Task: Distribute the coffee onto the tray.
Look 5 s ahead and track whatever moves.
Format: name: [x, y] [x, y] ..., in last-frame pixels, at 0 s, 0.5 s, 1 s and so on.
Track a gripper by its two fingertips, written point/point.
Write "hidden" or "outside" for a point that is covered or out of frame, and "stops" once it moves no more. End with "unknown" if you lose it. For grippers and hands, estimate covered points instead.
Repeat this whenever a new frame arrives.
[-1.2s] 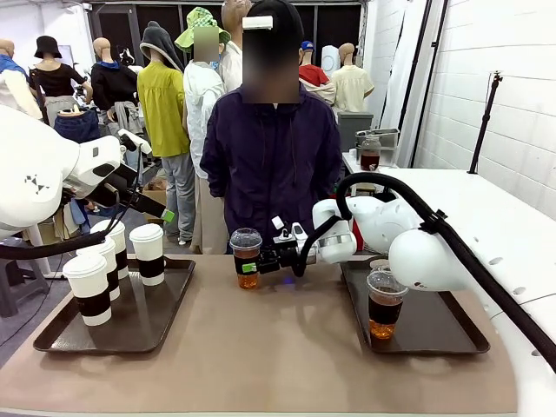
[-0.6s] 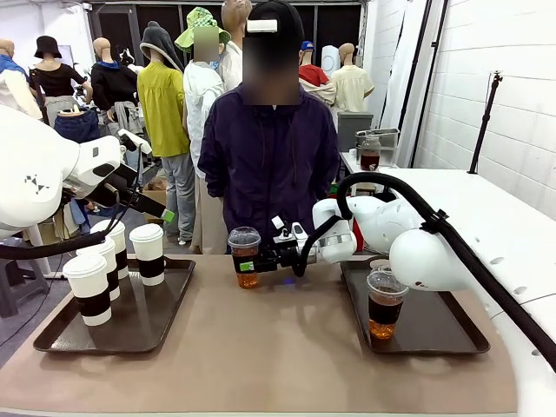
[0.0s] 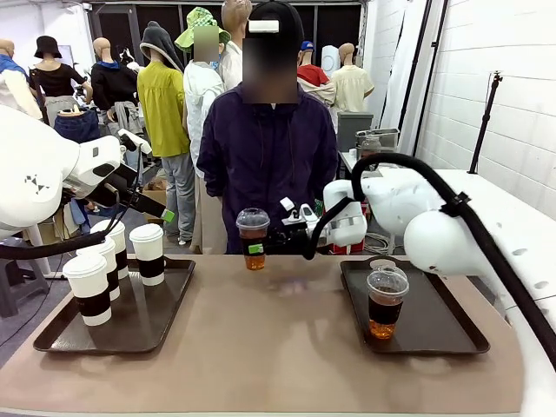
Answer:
clear plastic cup of iced coffee: [254, 239] [281, 236] [308, 233] [332, 232] [343, 237] [355, 243] [365, 250] [368, 258] stops
robot's right gripper: [247, 242]/[250, 250] [283, 233]/[287, 240] [318, 233]/[323, 241] [321, 235]/[326, 243] [328, 238]/[333, 246] [348, 244]/[352, 251] [357, 254]/[362, 263] [359, 262]/[363, 272] stops

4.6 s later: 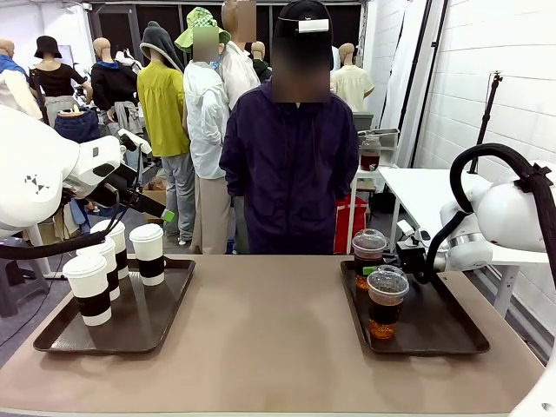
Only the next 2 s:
robot's right gripper: [359, 262]/[363, 271] [361, 261]/[367, 273] [368, 261]/[373, 272] [382, 261]/[386, 272] [386, 264]/[389, 274]

